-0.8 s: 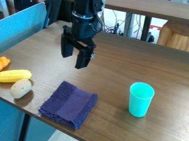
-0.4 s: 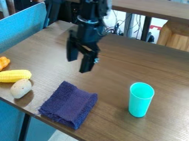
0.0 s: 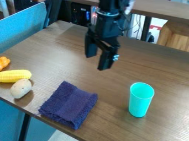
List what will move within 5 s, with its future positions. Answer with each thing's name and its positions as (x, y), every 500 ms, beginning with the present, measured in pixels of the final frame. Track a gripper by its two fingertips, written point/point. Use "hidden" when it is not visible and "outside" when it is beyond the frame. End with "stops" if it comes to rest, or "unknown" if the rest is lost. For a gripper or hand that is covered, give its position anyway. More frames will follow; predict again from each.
teal plastic cup: (141, 99) (141, 99) (141, 100) (140, 101) (138, 101) (137, 99) (123, 83) (90, 66) (66, 58) (45, 53) (25, 48)
black robot gripper: (91, 56)/(103, 69) (118, 72)/(130, 88) (126, 79)/(138, 96) (124, 81)/(137, 96) (125, 86)/(135, 95) (127, 90)/(133, 94) (114, 76)/(119, 78) (82, 57)/(86, 60) (57, 51)/(61, 53) (37, 47)/(40, 49) (17, 44)/(20, 45)

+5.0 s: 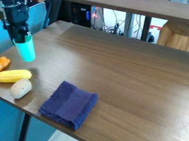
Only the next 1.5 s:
teal plastic cup: (25, 48) (24, 53) (23, 56) (23, 57)
black robot gripper: (17, 44)/(20, 45) (16, 49)/(19, 49) (11, 46)/(22, 49) (14, 26)/(30, 32)

